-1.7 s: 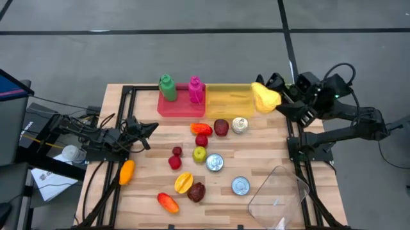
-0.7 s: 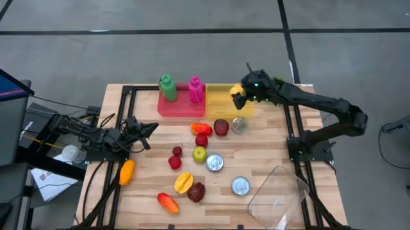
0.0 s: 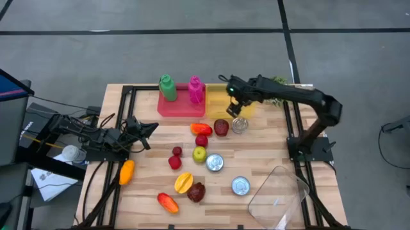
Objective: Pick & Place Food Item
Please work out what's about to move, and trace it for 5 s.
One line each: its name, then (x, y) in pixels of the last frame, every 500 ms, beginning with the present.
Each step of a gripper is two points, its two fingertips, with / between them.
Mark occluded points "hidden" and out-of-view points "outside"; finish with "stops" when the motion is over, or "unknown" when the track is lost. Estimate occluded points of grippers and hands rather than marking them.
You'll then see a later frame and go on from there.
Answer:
yellow pear: (236, 102) (263, 149) (280, 178) (286, 190) (286, 194) stops
robot's right gripper: (233, 107)/(241, 98) (261, 156)/(269, 148) (282, 179)/(290, 167) (282, 198)/(289, 185) (281, 200)/(287, 189) (284, 199)/(290, 187) (284, 200)/(291, 188) (283, 201)/(291, 187) (274, 185)/(279, 176) (247, 128)/(257, 123) (220, 125)/(234, 118)

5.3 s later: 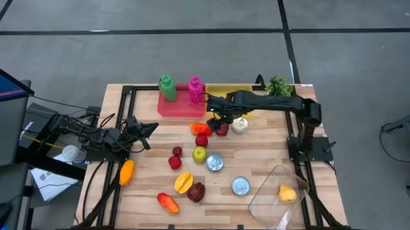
dark red apple: (221, 127) (221, 128) (221, 129) (221, 131) (222, 135) (230, 124) (248, 114) (273, 110) (271, 113) (267, 119) (275, 113)
robot's right gripper: (215, 126)/(228, 118) (215, 127)/(228, 120) (213, 128)/(226, 121) (214, 131)/(225, 123) (216, 135)/(226, 128) (221, 130)/(229, 121) (257, 117)/(252, 103) (285, 117)/(273, 97) (289, 120)/(276, 100) (269, 122)/(267, 109) (276, 124)/(275, 114)

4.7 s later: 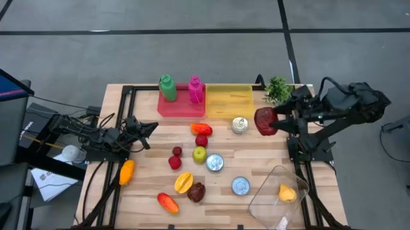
dark red apple: (266, 121) (282, 108) (308, 91) (324, 77) (300, 70) (294, 77) (301, 93) (308, 109) (283, 91) (258, 74) (275, 149)
robot's right gripper: (270, 124)/(270, 112) (281, 121)/(276, 110) (327, 95)/(309, 80) (334, 79)/(322, 61) (299, 70)/(303, 59) (283, 90)/(285, 76) (320, 104)/(302, 84) (316, 116)/(300, 95) (279, 72)/(293, 60) (257, 87)/(266, 68) (265, 160)/(269, 147)

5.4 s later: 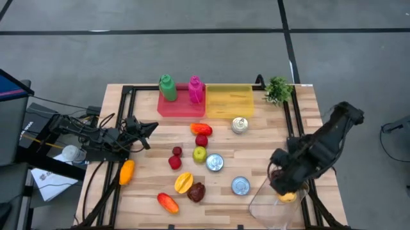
robot's right gripper: (276, 183)/(286, 172) (277, 187)/(288, 179) (275, 187)/(287, 179) (272, 185)/(285, 179) (270, 184)/(285, 177) (266, 197)/(278, 186) (246, 146)/(253, 135) (217, 124)/(227, 111) (200, 132)/(207, 118) stops

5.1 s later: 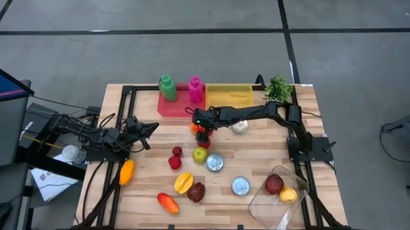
red-yellow mango: (201, 129) (199, 130) (200, 131) (200, 118) (228, 100) (281, 91) (318, 102) (331, 94) (315, 87) (322, 109) (310, 125)
small red round fruit: (204, 142) (216, 147) stops
robot's right gripper: (199, 133)/(205, 120) (200, 135)/(206, 123) (202, 135)/(206, 127) (201, 124)/(205, 115) (230, 105)/(230, 95) (286, 107)/(277, 91) (317, 115)/(306, 95) (323, 108)/(313, 86) (310, 101)/(301, 81) (300, 115)/(288, 95) (333, 148)/(313, 128)

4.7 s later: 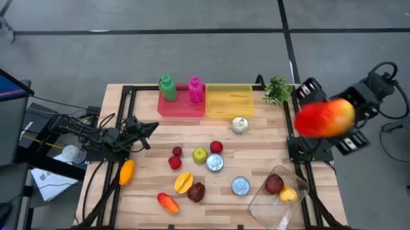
red-yellow mango: (324, 118) (300, 130) (276, 139) (252, 148) (282, 187) (282, 188) (277, 191) (275, 194) stops
robot's right gripper: (323, 133)/(306, 112) (299, 139)/(287, 120) (253, 110)/(259, 98) (257, 157)/(262, 149) (286, 192)/(295, 185) (286, 198)/(295, 190) (279, 201)/(287, 193) (280, 204)/(290, 196) (274, 211)/(284, 204) (275, 207)/(285, 201) (272, 203)/(282, 196)

